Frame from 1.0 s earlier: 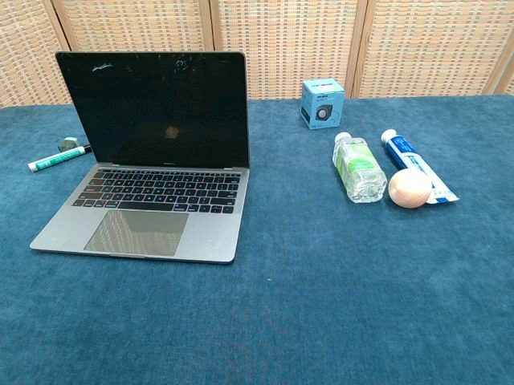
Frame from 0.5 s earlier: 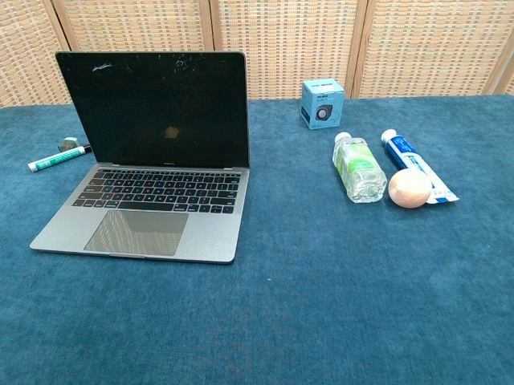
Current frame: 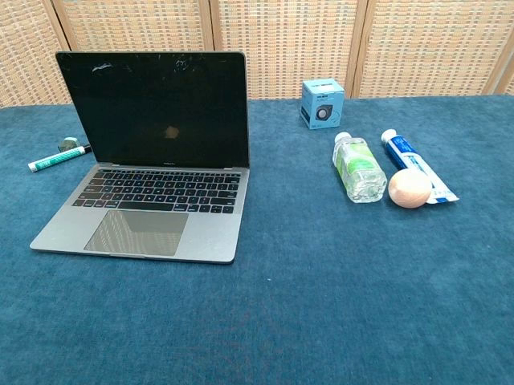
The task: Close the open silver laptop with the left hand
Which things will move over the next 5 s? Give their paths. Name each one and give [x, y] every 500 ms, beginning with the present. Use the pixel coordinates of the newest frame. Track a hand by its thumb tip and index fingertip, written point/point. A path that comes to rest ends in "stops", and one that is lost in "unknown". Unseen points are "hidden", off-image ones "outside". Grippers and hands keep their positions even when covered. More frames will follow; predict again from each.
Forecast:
silver laptop: [152, 156] [152, 156] [152, 156] [152, 156] [151, 158] [148, 167] [144, 180] [143, 199] [143, 211] stops
left robot hand: outside [39, 31]/[84, 0] [93, 60]/[142, 20] [99, 72]/[145, 43] [95, 79]/[134, 59] [70, 93]/[120, 77] [65, 120]/[123, 108] [65, 150]/[129, 140] [74, 185]/[137, 171] [85, 216]/[145, 202] [84, 227]/[143, 214]

